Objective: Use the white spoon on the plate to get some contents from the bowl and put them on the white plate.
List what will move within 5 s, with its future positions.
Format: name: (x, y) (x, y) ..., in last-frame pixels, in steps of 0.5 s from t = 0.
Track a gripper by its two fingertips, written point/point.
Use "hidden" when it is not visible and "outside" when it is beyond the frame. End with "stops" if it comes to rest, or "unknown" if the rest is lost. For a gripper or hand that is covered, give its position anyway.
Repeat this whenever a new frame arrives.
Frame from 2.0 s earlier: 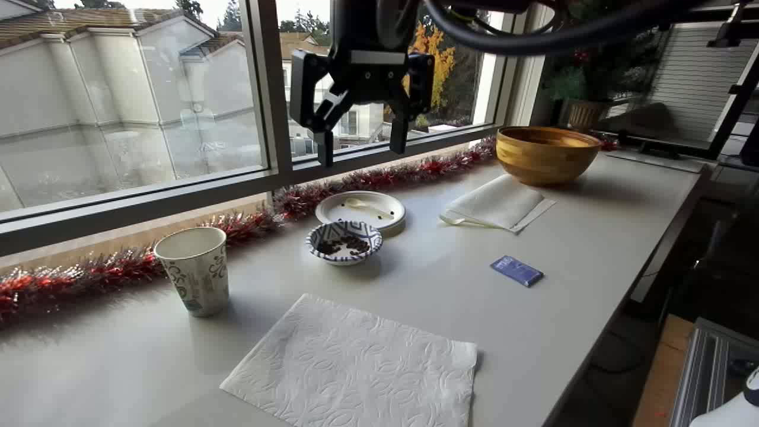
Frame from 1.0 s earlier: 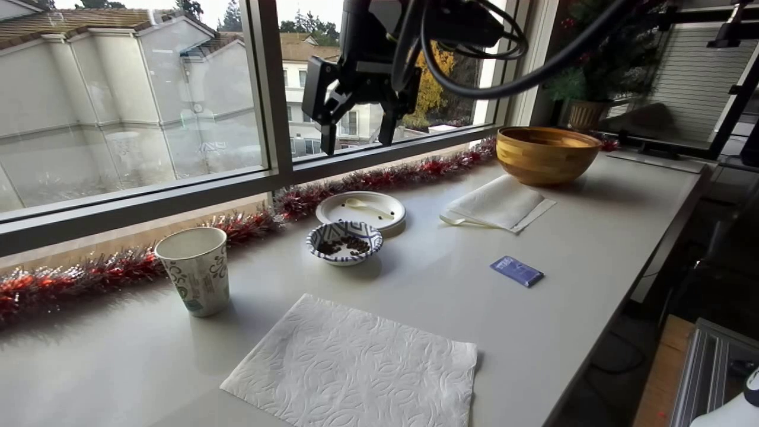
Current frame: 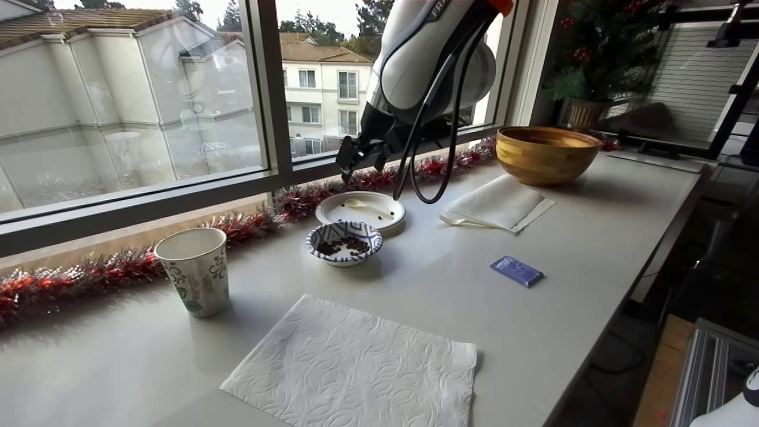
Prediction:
white plastic spoon: (365, 208) (365, 208) (365, 208) (365, 208) (365, 208) (363, 204) (357, 194) (351, 184) (351, 187) (355, 202) (359, 217)
gripper: (376, 169)/(347, 179) (379, 180)/(352, 190) (385, 186)/(359, 195) (383, 189)/(357, 199) (381, 195)/(358, 205) (375, 203)/(365, 207) (370, 205)/(367, 207) (358, 177)/(354, 178) (349, 191)/(344, 192) (362, 213)/(358, 214) (365, 216)/(360, 217)

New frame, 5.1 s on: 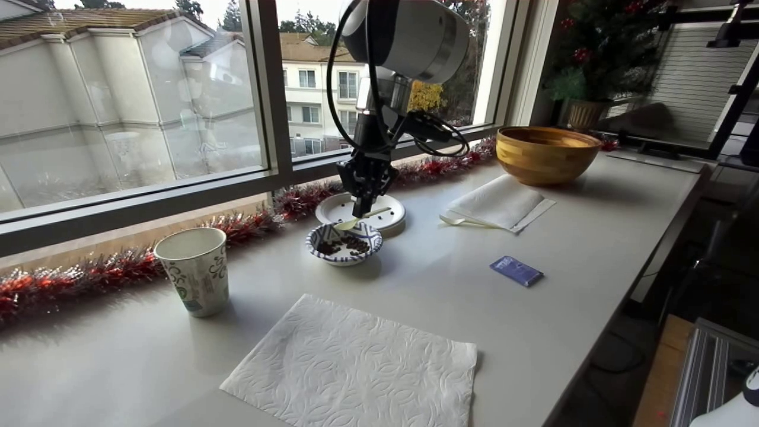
white plastic spoon: (359, 219) (361, 229) (362, 238) (363, 247) (360, 250) (353, 249) (348, 249) (345, 248) (343, 245) stops
gripper: (365, 217)/(360, 217) (360, 234)/(354, 234) (365, 244)/(359, 244) (368, 248)/(362, 248) (365, 251)/(360, 251) (360, 247)/(355, 247) (355, 247)/(351, 247) (350, 249)/(347, 250) (348, 242)/(345, 243) (350, 240)/(346, 242) (355, 238)/(351, 240)

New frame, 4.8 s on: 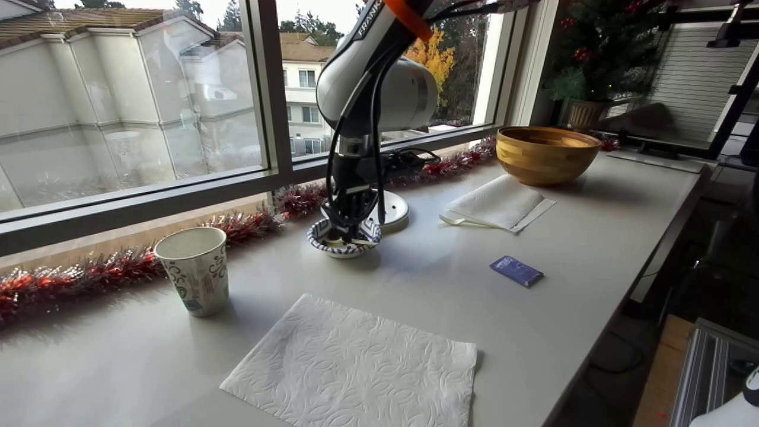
white plastic spoon: (344, 241) (346, 239) (345, 235) (349, 221) (366, 202) (382, 195) (384, 200) (377, 203) (372, 206) (370, 208) (361, 200)
gripper: (353, 239)/(349, 241) (356, 237)/(351, 239) (351, 233)/(346, 236) (355, 221)/(350, 223) (367, 198)/(363, 200) (395, 190)/(391, 194) (403, 199)/(401, 203) (394, 194)/(392, 199) (389, 189)/(389, 194) (385, 189)/(385, 194) (386, 181)/(385, 186)

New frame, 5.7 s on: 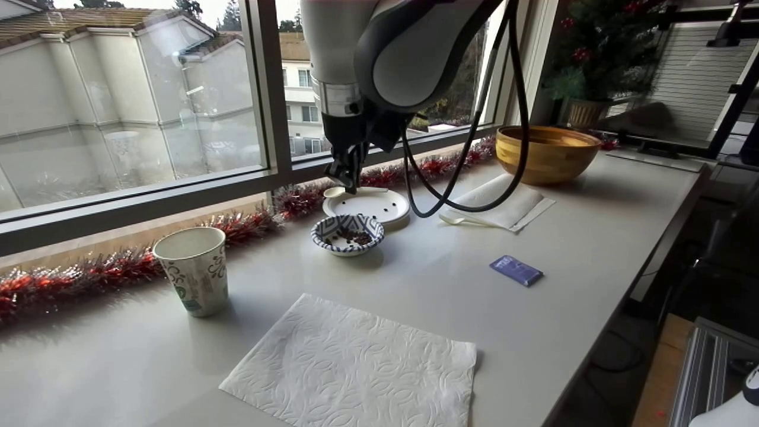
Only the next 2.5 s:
white plastic spoon: (350, 191) (332, 245) (331, 264) (328, 301) (333, 325) (340, 333)
gripper: (355, 187)/(352, 191) (332, 239)/(329, 243) (334, 258)/(331, 263) (325, 302)/(323, 308) (343, 323)/(341, 329) (335, 311)/(327, 341)

